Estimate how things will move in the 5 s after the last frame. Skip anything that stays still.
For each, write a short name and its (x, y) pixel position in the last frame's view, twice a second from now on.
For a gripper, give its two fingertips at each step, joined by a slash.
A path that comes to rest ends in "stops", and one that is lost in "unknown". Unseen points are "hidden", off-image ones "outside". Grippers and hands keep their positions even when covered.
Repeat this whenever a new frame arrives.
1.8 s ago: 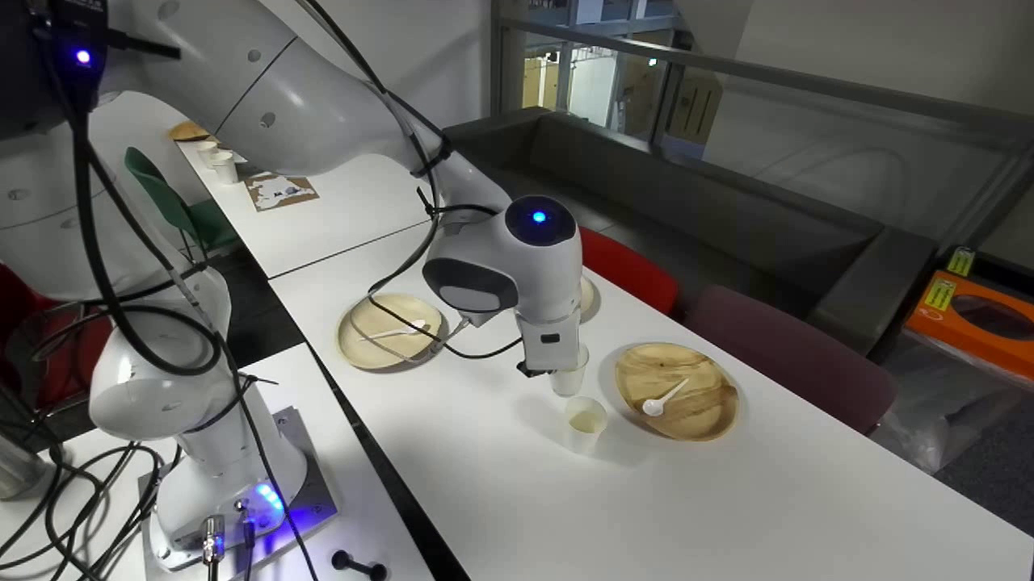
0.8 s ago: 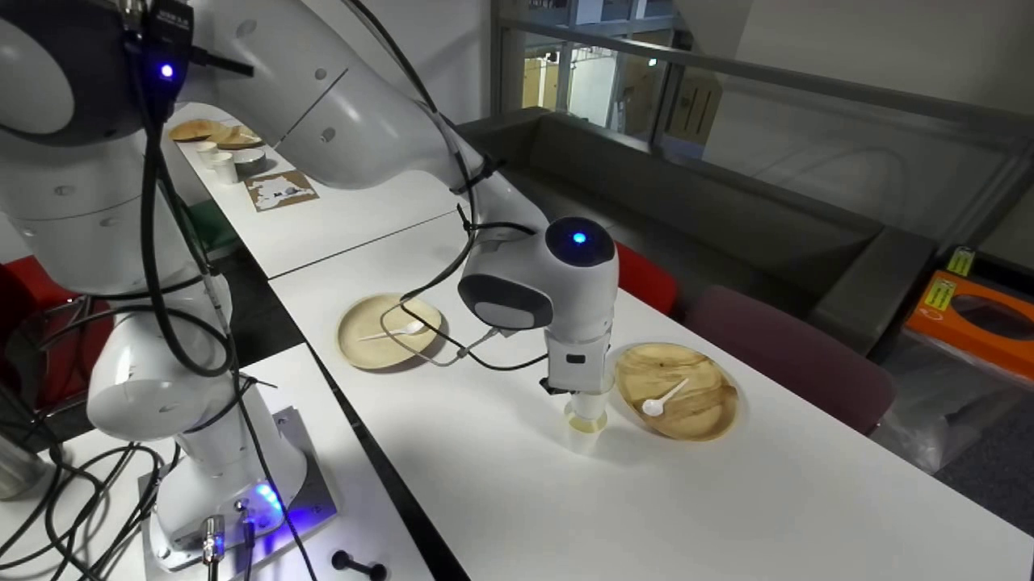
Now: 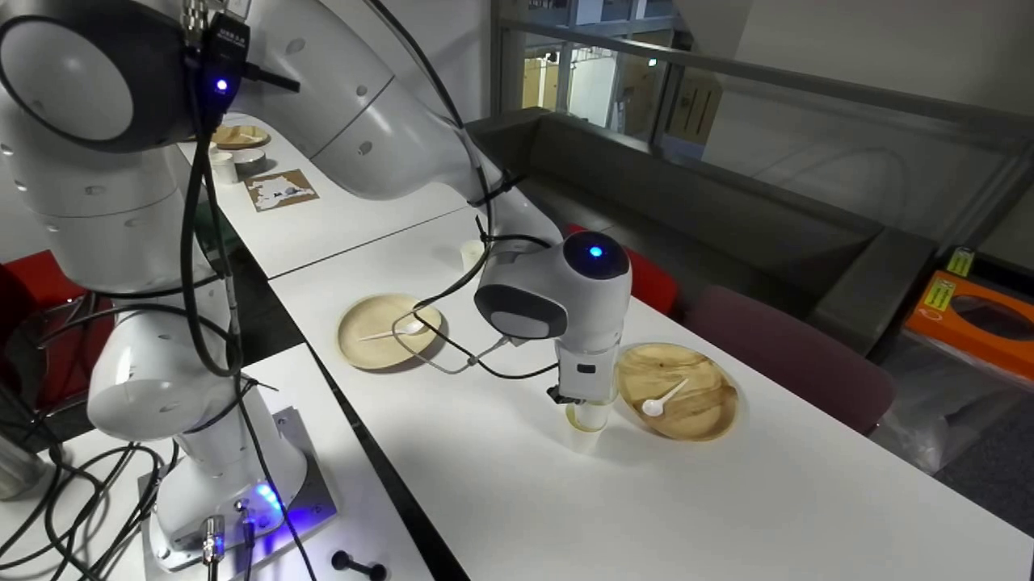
gripper: (580, 402)/(581, 401) (576, 402)/(577, 402) (563, 411)/(581, 397) (545, 409)/(576, 378) (512, 352)/(525, 321) (480, 290)/(477, 268) (473, 280)/(467, 259) (476, 280)/(470, 260) (513, 255)/(505, 236) (512, 249)/(499, 235) (501, 245)/(484, 236)

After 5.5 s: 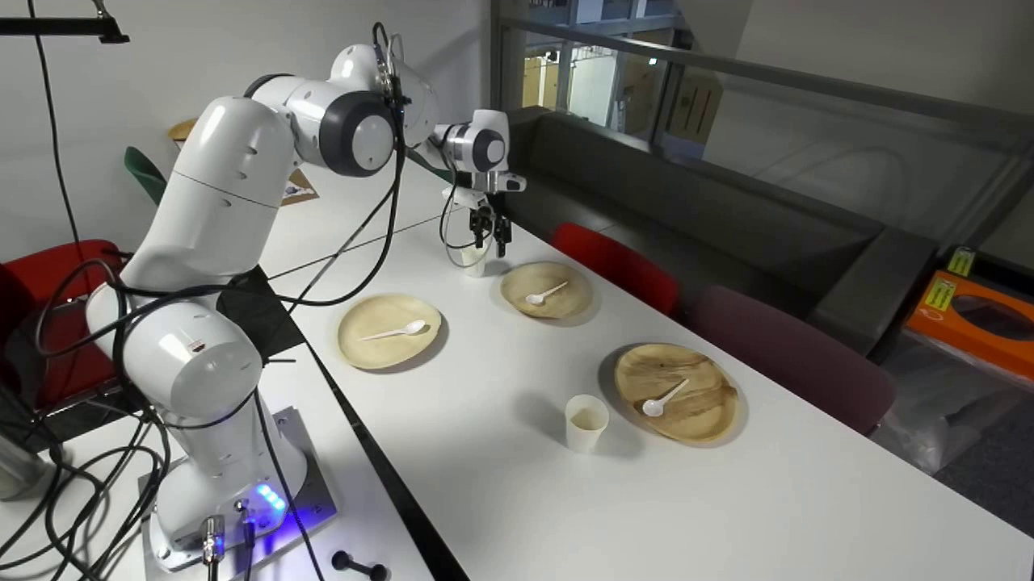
white paper cup: (475, 258) (475, 258) (475, 258) (475, 261) (480, 259) (500, 248) (532, 238) (542, 259) (538, 304) (549, 360) (572, 373)
gripper: (501, 257)/(481, 249) (495, 254)/(473, 244) (496, 260)/(474, 250) (489, 266)/(478, 261) (486, 258)/(486, 258) (507, 241)/(506, 241) (540, 234)/(539, 234) (547, 251)/(547, 250) (534, 299)/(534, 298) (535, 358)/(536, 358) (561, 368)/(563, 367)

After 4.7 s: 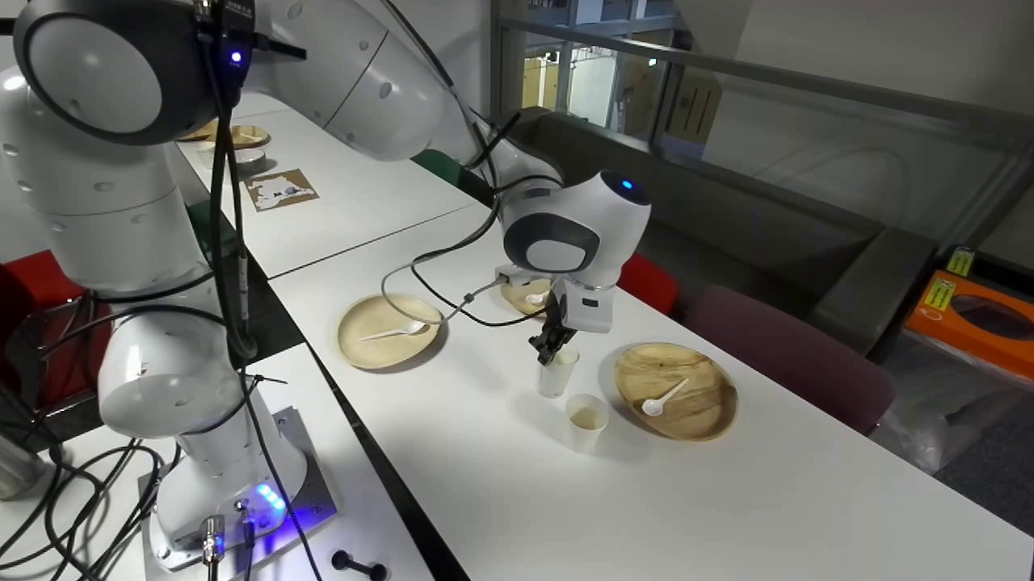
white paper cup: (586, 423) (586, 423) (586, 423) (588, 424) (585, 426) (575, 452) stops
white paper cup: (586, 426) (586, 426) (586, 426) (586, 428) (583, 431) (573, 455) stops
white paper cup: (557, 370) (579, 374) (591, 376) (596, 381) (596, 384) (598, 387) (603, 386) (588, 373) (574, 360) (564, 352) (563, 353)
gripper: (544, 364)/(545, 363) (566, 369)/(568, 368) (578, 369)/(579, 368) (583, 376)/(584, 375) (583, 379)/(584, 378) (585, 381)/(587, 381) (589, 380)/(591, 379) (573, 349)/(574, 348) (557, 339)/(558, 338) (553, 349)/(554, 348) (551, 352)/(559, 345)

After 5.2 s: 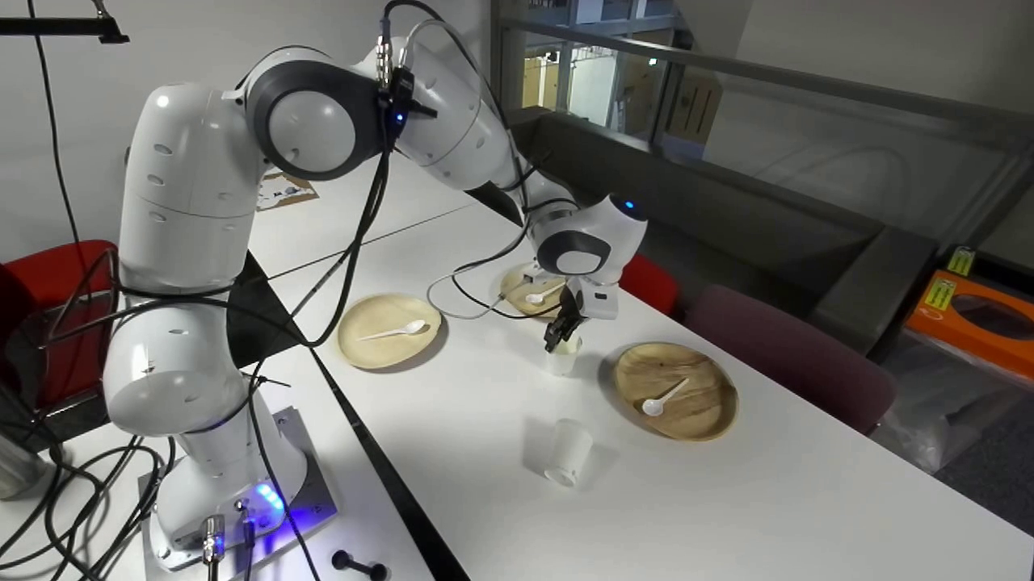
gripper: (550, 352)/(563, 341) (568, 352)/(590, 331) (535, 371)/(551, 357) (528, 391)/(539, 381) (531, 391)/(544, 383) (568, 408)/(584, 401) (573, 426)/(587, 419) (573, 433)/(586, 429) (567, 442)/(578, 441) (568, 449)/(573, 449) (577, 449)/(578, 449)

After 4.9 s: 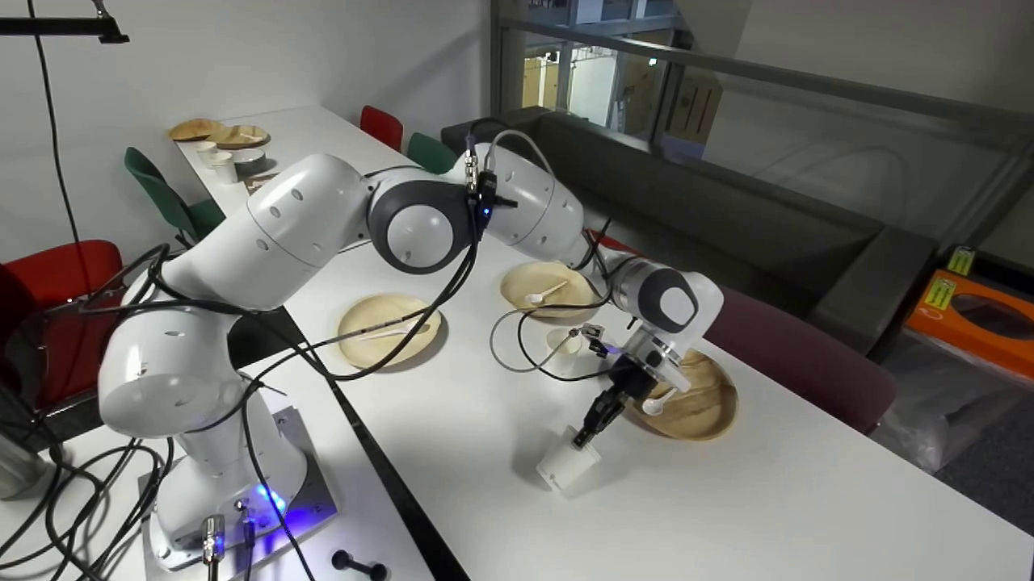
white paper cup: (572, 458) (590, 437) (611, 415) (617, 410) (607, 410) (599, 412) (594, 412) (586, 412) (578, 412) stops
white paper cup: (569, 462) (588, 441) (610, 418) (615, 413) (605, 414) (598, 416) (593, 416) (585, 415) (577, 415) stops
gripper: (576, 449)/(577, 449) (587, 436)/(588, 436) (611, 412)/(612, 411) (611, 412)/(613, 411) (596, 415)/(597, 414) (586, 418)/(588, 417) (581, 418)/(583, 417) (573, 418)/(575, 417) (562, 421)/(566, 419) (553, 426)/(576, 410) (558, 396)/(591, 368)

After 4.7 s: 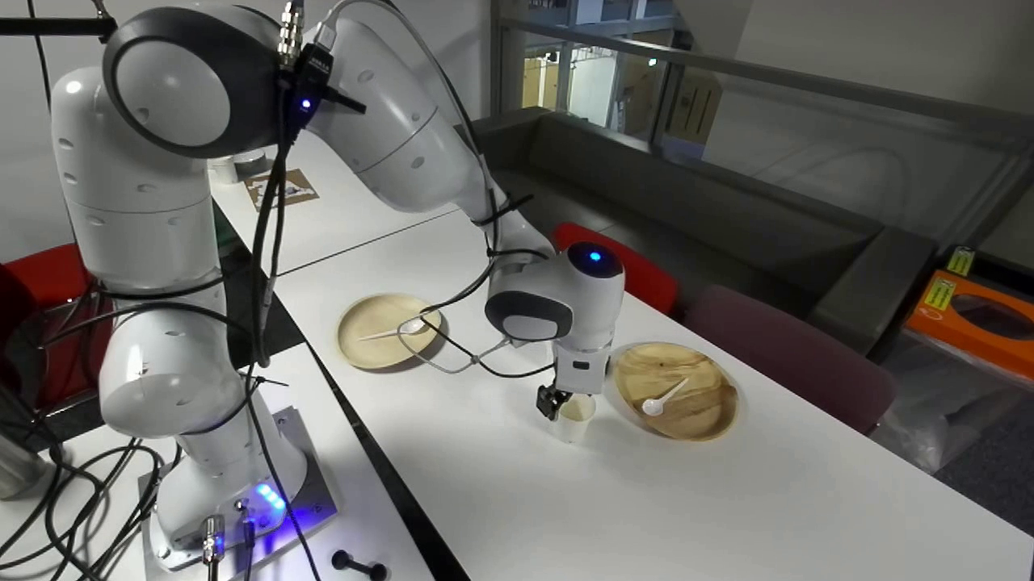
white paper cup: (562, 353) (562, 353) (562, 353) (562, 353) (562, 353) (570, 358) (581, 353) (587, 358) (589, 369) (587, 378) (583, 390)
gripper: (555, 419)/(586, 395) (548, 375)/(579, 348) (541, 353)/(567, 328) (546, 363)/(571, 340) (550, 370)/(569, 352) (560, 365)/(565, 361) (570, 352)/(571, 351) (574, 359)/(575, 358) (578, 370)/(579, 369) (574, 377)/(575, 376) (573, 389)/(574, 388)

